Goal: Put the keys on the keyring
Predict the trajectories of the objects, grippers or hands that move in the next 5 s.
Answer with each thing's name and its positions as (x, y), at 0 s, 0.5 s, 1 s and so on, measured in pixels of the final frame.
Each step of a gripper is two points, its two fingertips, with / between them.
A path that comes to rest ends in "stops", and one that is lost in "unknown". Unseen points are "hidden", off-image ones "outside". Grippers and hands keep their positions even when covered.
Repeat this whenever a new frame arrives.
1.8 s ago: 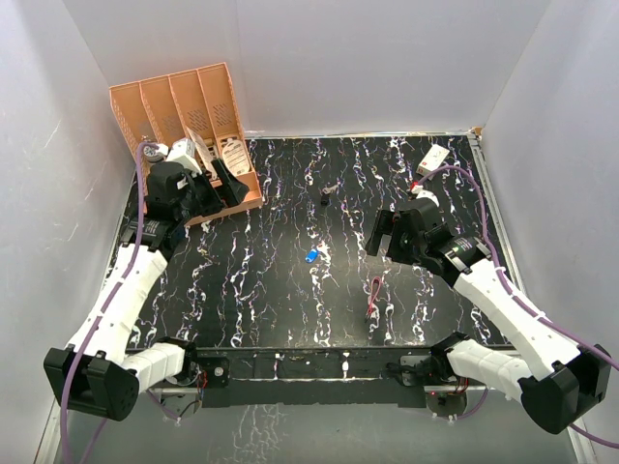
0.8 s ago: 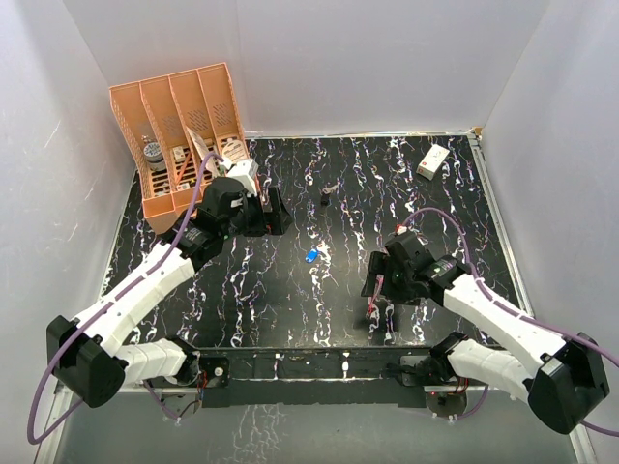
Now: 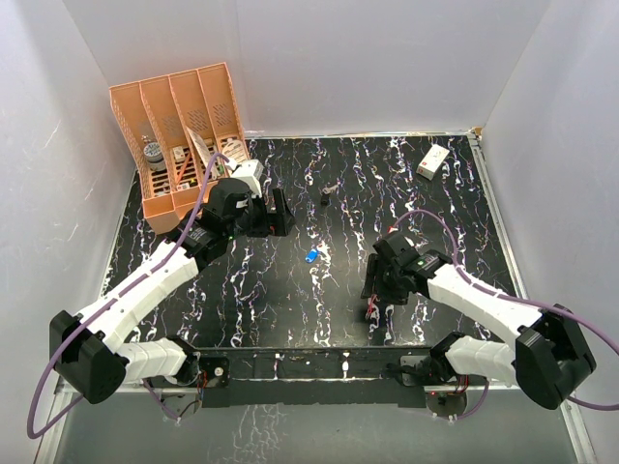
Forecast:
pink strap with keyring: (372, 299) (372, 299) (372, 299) (373, 299) (369, 257) (354, 216) (340, 175) (328, 162) (313, 158) (308, 155) (307, 157)
robot's left gripper: (265, 220)/(296, 220) (265, 220)/(295, 220) (265, 220)/(296, 220) (265, 219)/(296, 220) (267, 216)/(297, 217) (271, 196)/(299, 199) (275, 183)/(301, 185) (283, 183)/(309, 186) (290, 176)/(323, 184) (285, 171)/(314, 177) (285, 173)/(310, 177)
robot's right gripper: (363, 296)/(382, 301) (366, 301)/(380, 304) (369, 301)/(380, 303) (373, 298)/(380, 300) (369, 258)/(371, 259) (344, 191)/(346, 191) (337, 167)/(339, 167) (329, 165)/(332, 165) (309, 161)/(311, 161) (303, 158)/(305, 158) (301, 162)/(303, 162)

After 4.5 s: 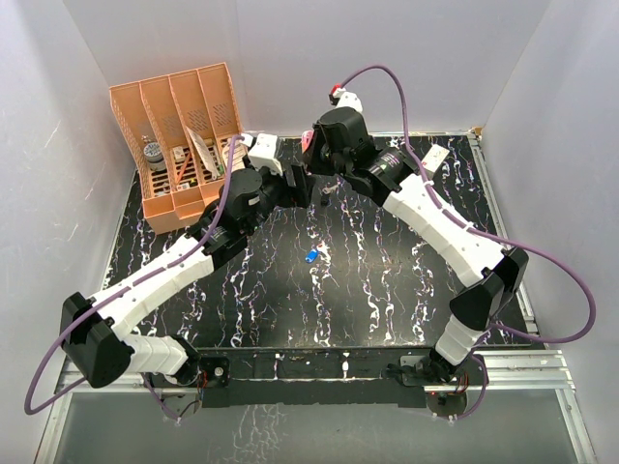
robot's left gripper: (285, 171)/(314, 177) (286, 173)/(310, 178) (290, 176)/(309, 180) (292, 177)/(309, 180) (294, 176)/(309, 178) (294, 172)/(307, 174) (295, 173)/(308, 175) (298, 176)/(308, 178) stops

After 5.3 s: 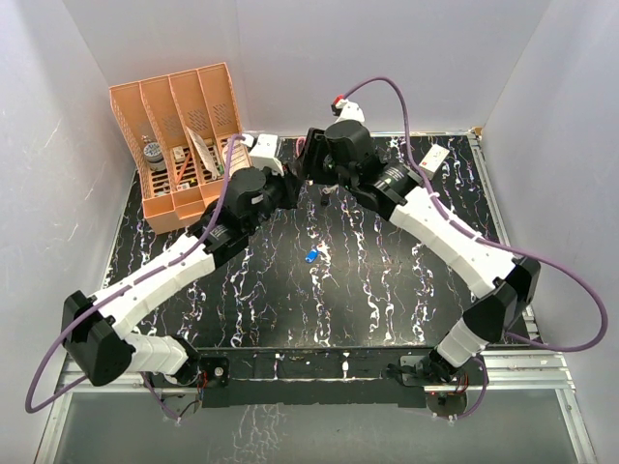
robot's right gripper: (295, 164)/(312, 166) (297, 145)/(316, 147) (289, 153)/(308, 155) (293, 161)/(299, 162) (295, 160)/(300, 161) stops

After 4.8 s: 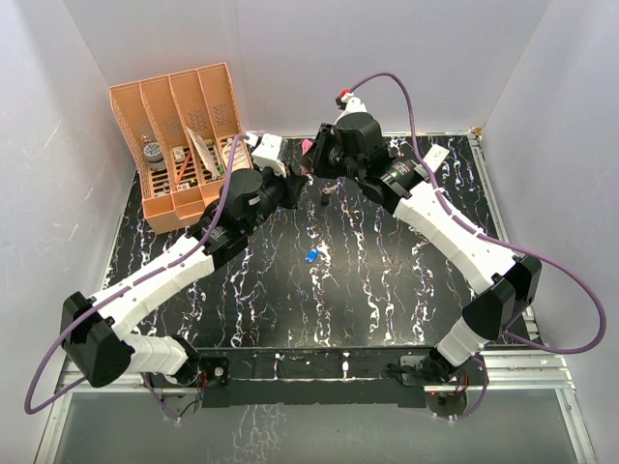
pink strap with keyring: (306, 161) (286, 159) (239, 140) (245, 152) (247, 160) (245, 163) (241, 163) (240, 165) stops
robot's left gripper: (305, 176)/(306, 176) (297, 174)/(298, 174) (246, 147)/(247, 147) (251, 164)/(252, 164) (253, 166)/(254, 165) (250, 169)/(251, 169) (247, 169)/(248, 169) (247, 171)/(247, 171) stops
robot's right gripper: (300, 161)/(304, 161) (298, 149)/(317, 152) (327, 141)/(348, 145) (326, 169)/(346, 172) (322, 179)/(341, 180) (326, 211)/(342, 212) (316, 198)/(331, 198) (320, 193)/(333, 193) (317, 198)/(331, 198) (319, 201)/(331, 200) (324, 201)/(330, 200)

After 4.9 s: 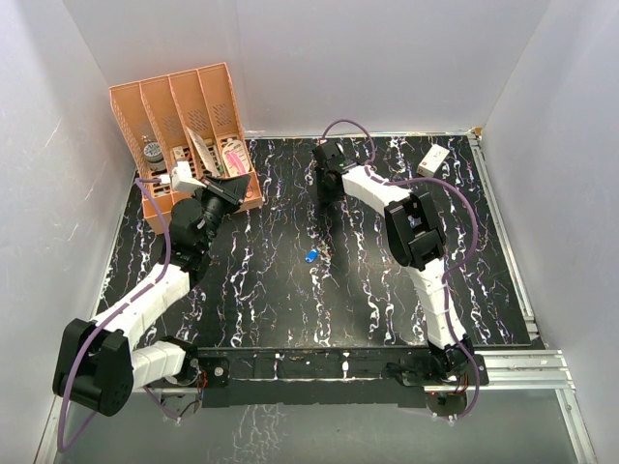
black-headed key: hidden hidden hidden (327, 218) (327, 248) (324, 243) stops
robot's right gripper: (324, 201)/(330, 200) (331, 202)/(337, 202) (326, 196)/(333, 196) (331, 221)/(338, 220) (341, 238)/(354, 237) (338, 241)/(348, 240) (310, 229)/(322, 228) (306, 234)/(319, 235) (314, 233)/(325, 232) (309, 231)/(322, 231) (306, 236)/(320, 239)

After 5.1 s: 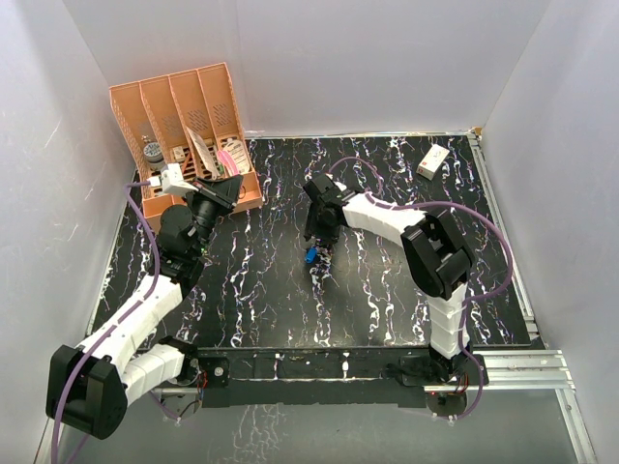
pink strap with keyring: (230, 167) (230, 167) (230, 167) (230, 167) (230, 167) (232, 166) (237, 157) (245, 152) (256, 150) (267, 149) (267, 148)
black-headed key: (324, 243) (324, 243) (323, 243) (322, 243) (321, 239) (317, 215) (322, 194) (309, 197) (303, 195) (296, 193) (291, 194)
robot's left gripper: (237, 175)/(238, 175) (237, 175)/(238, 175) (237, 176)/(238, 175) (237, 176)/(238, 175) (237, 176)/(238, 175) (238, 173)/(239, 172) (244, 165)/(244, 165) (250, 159)/(251, 159) (264, 150)/(265, 150) (274, 158)/(275, 158) (272, 157)/(273, 156)
robot's right gripper: (309, 239)/(320, 242) (314, 235)/(323, 238) (316, 235)/(324, 237) (317, 236)/(322, 237) (319, 236)/(321, 237) (323, 201)/(325, 202) (324, 185)/(325, 185) (309, 183)/(310, 182) (297, 193)/(298, 193) (298, 180)/(298, 179) (293, 181)/(294, 180)

